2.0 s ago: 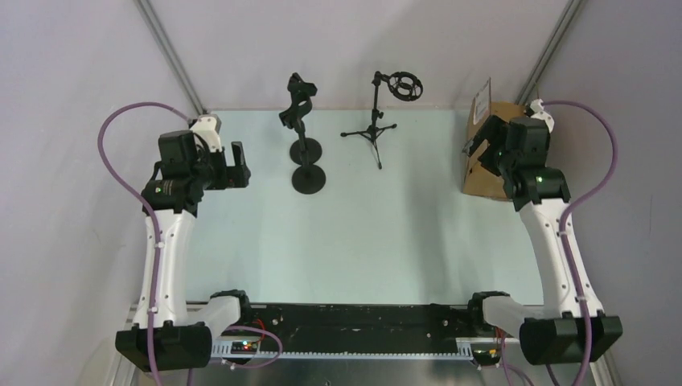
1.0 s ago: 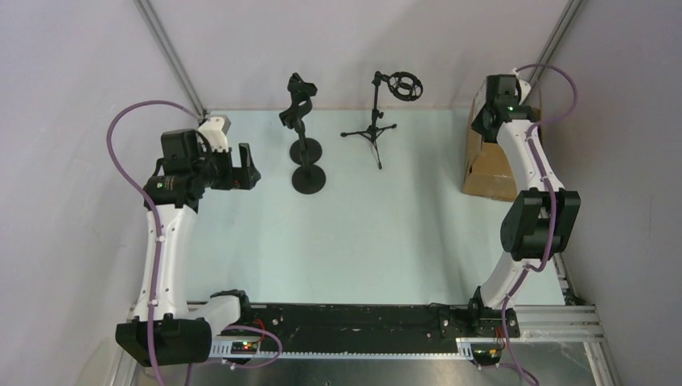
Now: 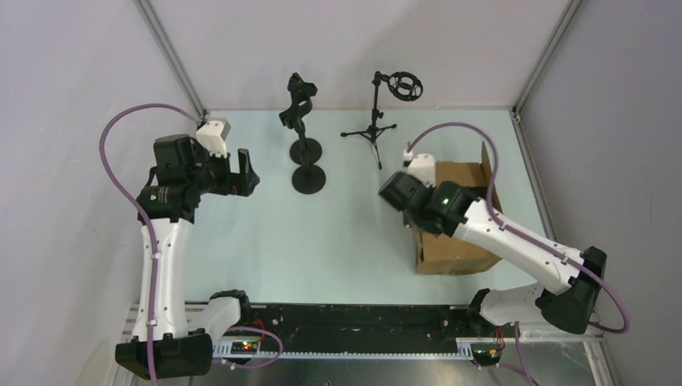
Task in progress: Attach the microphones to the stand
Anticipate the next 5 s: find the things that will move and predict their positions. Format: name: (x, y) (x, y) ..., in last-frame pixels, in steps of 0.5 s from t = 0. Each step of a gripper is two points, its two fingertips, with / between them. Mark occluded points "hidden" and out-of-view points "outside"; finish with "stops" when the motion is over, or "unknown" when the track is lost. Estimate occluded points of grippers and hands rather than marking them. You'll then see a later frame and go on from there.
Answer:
cardboard box: (456, 216) (384, 224) (335, 246) (334, 247) (334, 249) (336, 250) (338, 248) stops
blue microphone: hidden (391, 210) (333, 253) (331, 253) hidden hidden (339, 244) stops
black microphone with orange end: hidden (382, 220) (329, 266) (328, 267) (329, 268) (334, 267) (337, 265) stops
purple glitter microphone: hidden (370, 227) hidden hidden hidden hidden hidden hidden (330, 273) hidden hidden
robot's left gripper: (226, 174)/(258, 178) (225, 178)/(257, 184) (247, 170)/(276, 183) (265, 188)/(292, 205) (269, 207)/(296, 226) (274, 221)/(301, 240) (297, 224)/(323, 246) (299, 221)/(322, 244) (281, 209)/(283, 211) (292, 207)/(292, 207) (282, 205)/(294, 215)
robot's right gripper: (417, 212)/(417, 212) (361, 261)/(361, 261) (340, 307)/(346, 282) (349, 263)/(368, 232) (338, 252)/(366, 234) (357, 246)/(372, 239) (385, 238)/(386, 237) (401, 240)/(402, 240) (425, 245)/(425, 245) (404, 236)/(426, 234) (337, 226)/(354, 217)

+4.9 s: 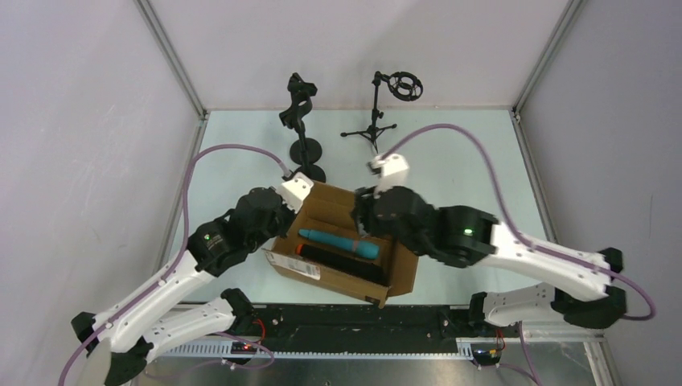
cardboard box: (340, 243) (336, 245) (334, 249) (334, 256) (334, 262) (332, 268) (331, 266) (330, 265) (325, 271) (319, 276) (310, 276)
blue microphone: (340, 243) (335, 245) (338, 246) (341, 254) (344, 261) (348, 261) (351, 241) (368, 212) (379, 223) (386, 231) (379, 230)
black microphone with orange end: (341, 263) (336, 263) (330, 270) (330, 269) (330, 269) (330, 272) (328, 271) (327, 273) (323, 274) (318, 274) (307, 274)
purple glitter microphone: hidden (323, 275) (320, 278) (316, 275) (314, 274) (314, 276) (312, 276) (312, 279) (308, 280) (302, 281) (291, 281)
robot's left gripper: (291, 207)/(293, 208) (275, 208)/(286, 216) (290, 212)/(290, 212) (299, 200)/(299, 200) (299, 202)/(299, 202) (297, 206)/(297, 206) (297, 207)/(297, 207) (293, 209)/(293, 209) (285, 213)/(285, 213) (279, 215)/(279, 215) (271, 217)/(271, 217)
robot's right gripper: (352, 212)/(372, 204) (341, 254)/(354, 245) (341, 281)/(354, 265) (336, 270)/(352, 253) (327, 260)/(341, 249) (339, 260)/(356, 247) (344, 261)/(351, 254) (362, 205)/(372, 199) (405, 212)/(415, 210) (379, 231)/(388, 230) (374, 228)/(383, 228)

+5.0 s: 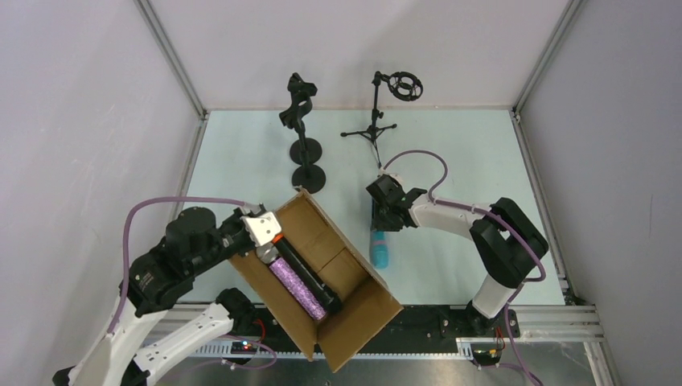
cardboard box: (310, 276) (311, 276) (312, 276) (313, 274) (313, 271) (312, 272) (311, 273) (313, 273) (315, 269) (318, 263) (321, 259)
black microphone with orange end: (307, 274) (309, 274) (310, 274) (310, 274) (310, 274) (309, 274) (309, 274) (313, 270) (338, 244) (377, 228) (415, 220)
robot's right gripper: (374, 228)/(383, 228) (370, 228)/(391, 229) (372, 160)/(398, 160) (313, 258)/(330, 241) (301, 277)/(314, 262) (297, 282)/(314, 262) (304, 277)/(317, 263) (304, 273)/(313, 264) (318, 254)/(329, 244) (379, 206)/(393, 202) (406, 219)/(419, 219)

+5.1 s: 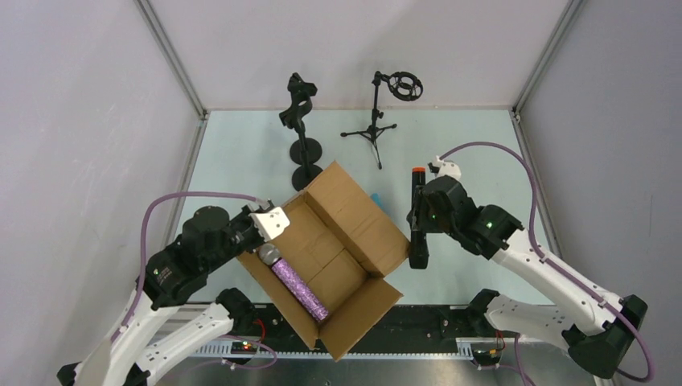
cardboard box: (322, 259) (323, 260) (323, 261) (323, 262) (322, 263) (322, 263) (322, 263) (321, 262) (320, 258) (312, 249) (278, 229)
black microphone with orange end: (419, 218) (417, 229) (406, 231) stops
purple glitter microphone: (294, 282) (294, 282) (295, 282) (295, 282) (295, 282) (295, 282) (295, 282) (297, 281) (330, 252) (417, 206) (439, 217)
robot's left gripper: (274, 215)/(274, 215) (275, 216)/(275, 216) (276, 215)/(276, 215) (277, 215)/(277, 215) (276, 216)/(276, 216) (276, 216)/(276, 216) (277, 214)/(277, 214) (272, 216)/(272, 216) (275, 216)/(275, 216) (259, 216)/(259, 216) (221, 209)/(221, 209)
robot's right gripper: (409, 217)/(422, 217) (410, 229)/(422, 229) (401, 232)/(413, 232) (394, 226)/(414, 226) (379, 185)/(400, 178) (300, 260)/(317, 244) (287, 282)/(303, 264) (290, 289)/(301, 278) (308, 264)/(319, 254) (416, 198)/(431, 196) (434, 222)/(447, 223)

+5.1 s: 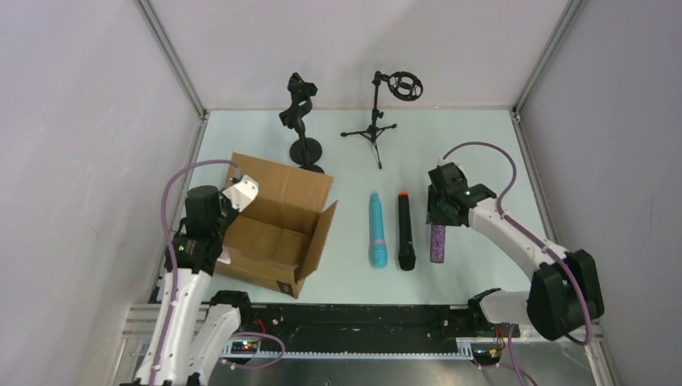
cardboard box: (272, 225) (245, 204) (244, 186) (239, 180) (234, 176) (228, 160) (229, 155) (227, 142) (226, 127) stops
robot's left gripper: (214, 208)/(214, 208) (189, 194)/(189, 194) (185, 168)/(189, 169) (163, 148)/(201, 158) (160, 138)/(203, 151) (173, 163)/(210, 180) (193, 215)/(221, 234) (193, 192)/(219, 208) (201, 169)/(226, 184) (203, 160)/(231, 177) (214, 160)/(243, 177)
robot's right gripper: (432, 221)/(445, 222) (425, 225)/(440, 226) (405, 210)/(433, 210) (330, 234)/(351, 220) (267, 249)/(279, 234) (263, 206)/(282, 193) (287, 234)/(306, 220) (306, 204)/(330, 194) (322, 187)/(343, 180) (301, 151)/(321, 144) (302, 159)/(316, 153)

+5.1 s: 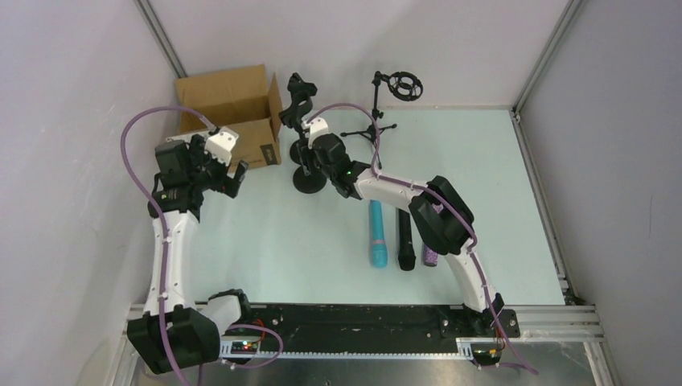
black round-base microphone stand: (304, 148) (306, 152) (311, 168) (313, 186) (314, 198) stops
robot's left gripper: (214, 159)/(243, 176) (218, 157)/(247, 174) (217, 156)/(248, 174) (219, 159)/(251, 178) (223, 161)/(254, 180) (244, 166)/(269, 192) (270, 169)/(289, 200) (255, 171)/(280, 202) (254, 185)/(279, 215) (255, 199)/(278, 231) (255, 200)/(277, 232)
robot's right gripper: (302, 159)/(314, 154) (305, 162)/(311, 160) (315, 195)/(321, 194) (318, 207)/(325, 207) (310, 219)/(336, 218) (331, 219)/(361, 215) (389, 214)/(417, 218) (391, 217)/(415, 223) (389, 220)/(412, 227) (373, 235)/(395, 237) (371, 238)/(393, 239)

